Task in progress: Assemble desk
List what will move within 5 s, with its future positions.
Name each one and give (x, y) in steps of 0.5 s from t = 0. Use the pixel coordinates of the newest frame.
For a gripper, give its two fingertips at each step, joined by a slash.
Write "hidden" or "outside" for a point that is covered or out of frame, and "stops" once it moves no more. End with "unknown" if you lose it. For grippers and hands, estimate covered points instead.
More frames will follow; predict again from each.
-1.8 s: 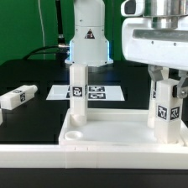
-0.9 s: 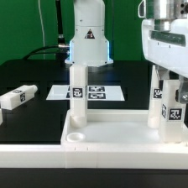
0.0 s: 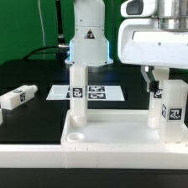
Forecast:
white square tabletop: (125, 132) (123, 130) (120, 129) (119, 129) (114, 127) stops
white table leg: (79, 96) (79, 94) (79, 93) (80, 92) (80, 90) (78, 91) stops
white table leg: (158, 97) (158, 96) (157, 96) (157, 96) (157, 96) (155, 95) stops
white table leg: (173, 112) (171, 111) (168, 111) (166, 111) (156, 111) (159, 110) stops
gripper: (157, 92)/outside (154, 94)/outside (161, 95)/(181, 96) (158, 95)/(177, 97) (148, 94)/(166, 97) (129, 74)/(168, 77) (96, 71)/(134, 74) (94, 72)/(132, 75) (35, 69)/(70, 71) (33, 71)/(67, 72) (10, 76)/(36, 78)

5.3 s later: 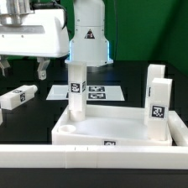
white table leg: (18, 97) (18, 97) (18, 97) (18, 97) (18, 97) (18, 97) (18, 97) (18, 95) (18, 93) (18, 76) (18, 72)
gripper: (11, 77)/(37, 79) outside/(18, 88) (2, 86)/(24, 89) outside/(21, 89) (0, 88)/(20, 90) (0, 89)/(19, 93) outside/(18, 99) outside/(18, 102) (4, 98)/(13, 100) (5, 75)/(15, 76) (0, 77)/(11, 78)

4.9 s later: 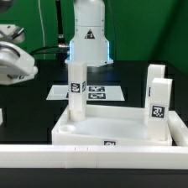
white table leg: (17, 74) (21, 65) (24, 72) (27, 77) (34, 80) (43, 81) (62, 79) (62, 80) (63, 82) (64, 87) (67, 92)
gripper: (3, 75)/(13, 75) (10, 60)/(20, 62) (8, 64)/(19, 66) (23, 61)/(37, 62) (32, 62)/(47, 64) (34, 62)/(49, 64) (52, 58)/(69, 59) (56, 59)/(73, 61) (56, 60)/(73, 61) (56, 66)/(73, 68) (58, 69)/(75, 70)

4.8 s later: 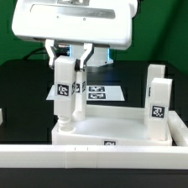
white table leg: (65, 90) (69, 95) (69, 97) (68, 100) (67, 100) (66, 100) (64, 100) stops
gripper: (58, 68)/(75, 70) (62, 72)/(79, 74) (62, 75)/(79, 77) (62, 80)/(78, 82) (59, 80)/(81, 83) (51, 76)/(88, 81) (51, 65)/(90, 69) (54, 71)/(92, 73) (49, 71)/(85, 73) (46, 77)/(83, 79) (56, 78)/(72, 79)

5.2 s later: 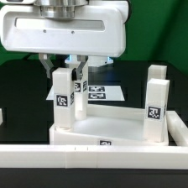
white square tabletop: (113, 127) (112, 126) (110, 125) (109, 125) (109, 125) (109, 125) (109, 125) (109, 125) (107, 125) stops
white table leg: (79, 90) (75, 90) (72, 91) (68, 91) stops
white table leg: (155, 96) (151, 94) (147, 93) (143, 91) stops
white table leg: (156, 111) (156, 108) (157, 106) (157, 104) (157, 104) (157, 104) (157, 104) (157, 104) (154, 104) stops
gripper: (56, 78)/(72, 79) (57, 78)/(72, 80) (60, 77)/(69, 81) (63, 79)/(64, 83) (63, 79)/(65, 88) (57, 81)/(78, 89) (52, 83)/(84, 87) (46, 84)/(83, 86) (46, 85)/(78, 85) (53, 85)/(70, 85) (55, 84)/(70, 86)

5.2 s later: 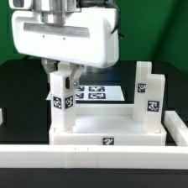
white square tabletop: (107, 125) (108, 125) (109, 124) (109, 124) (109, 124) (109, 124) (109, 124) (109, 124) (109, 124) (111, 124) (113, 126)
white table leg: (67, 92) (67, 92) (67, 93) (67, 93) (67, 93) (67, 93) (67, 93) (67, 93) (67, 93) (68, 93) (71, 92)
white table leg: (142, 91) (141, 90) (141, 90) (140, 89) (140, 89) (140, 89) (140, 89) (140, 89) (140, 89) (143, 90) (147, 92)
white table leg: (154, 104) (155, 103) (156, 102) (157, 101) (157, 101) (157, 101) (157, 101) (156, 101) (156, 101) (159, 102) (162, 105)
white table leg: (63, 102) (65, 102) (67, 102) (69, 103) stops
gripper: (56, 84)/(69, 87) (60, 84)/(67, 88) (67, 85)/(68, 89) (68, 84)/(68, 92) (60, 84)/(75, 93) (55, 85)/(82, 92) (51, 87)/(87, 91) (56, 88)/(79, 90) (59, 88)/(75, 90) (61, 88)/(72, 91) (63, 88)/(65, 92)

